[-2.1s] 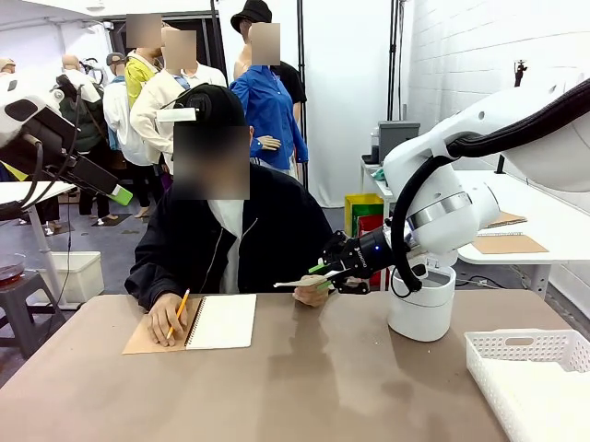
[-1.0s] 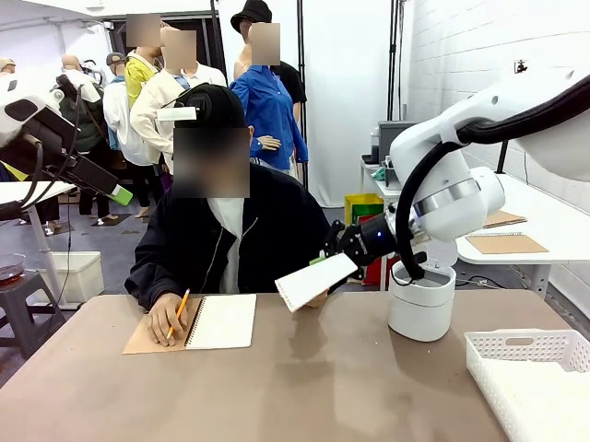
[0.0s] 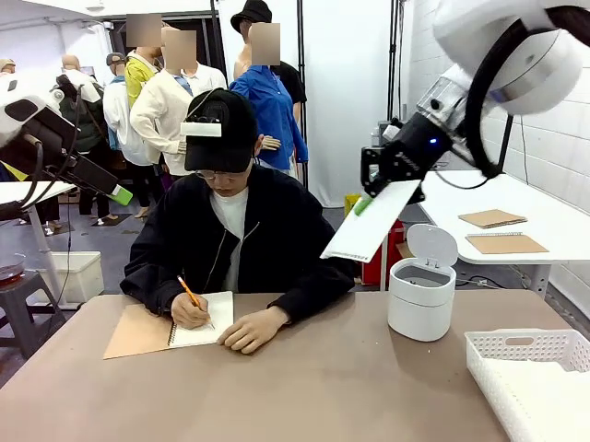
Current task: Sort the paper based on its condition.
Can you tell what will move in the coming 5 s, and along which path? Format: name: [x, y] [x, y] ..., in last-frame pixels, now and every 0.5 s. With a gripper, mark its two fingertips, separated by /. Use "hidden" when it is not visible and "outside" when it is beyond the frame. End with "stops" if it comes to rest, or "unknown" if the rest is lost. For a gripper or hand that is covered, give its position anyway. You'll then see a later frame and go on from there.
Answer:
white sheet of paper: [372, 221] [458, 234] [535, 268] [548, 273] [550, 279] [555, 303] [550, 306] [551, 334] [552, 354] [548, 356] [547, 356]
robot's right gripper: [356, 216]/[356, 216] [445, 230]/[444, 230] [534, 256]/[533, 256] [542, 264]/[541, 264] [540, 266]/[539, 266] [547, 297]/[546, 297] [541, 294]/[540, 294] [550, 328]/[550, 328] [553, 353]/[552, 353] [539, 345]/[539, 345] [539, 344]/[538, 344]

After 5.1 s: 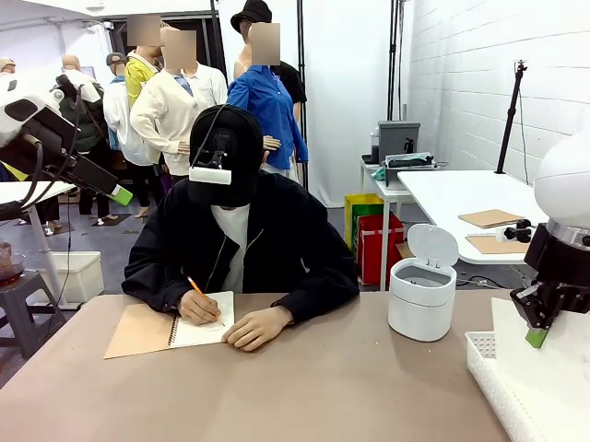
white sheet of paper: [547, 356] [540, 366] [542, 375] [546, 393] [546, 399] stops
robot's right gripper: [537, 345]/[536, 345] [528, 351]/[527, 351] [537, 351]/[527, 351] outside/[558, 354] outside/[553, 326] outside/[552, 321] [575, 314]/[523, 315] [441, 267]/[405, 265] [348, 219]/[319, 220] [326, 171]/[300, 171] [330, 152]/[304, 155]

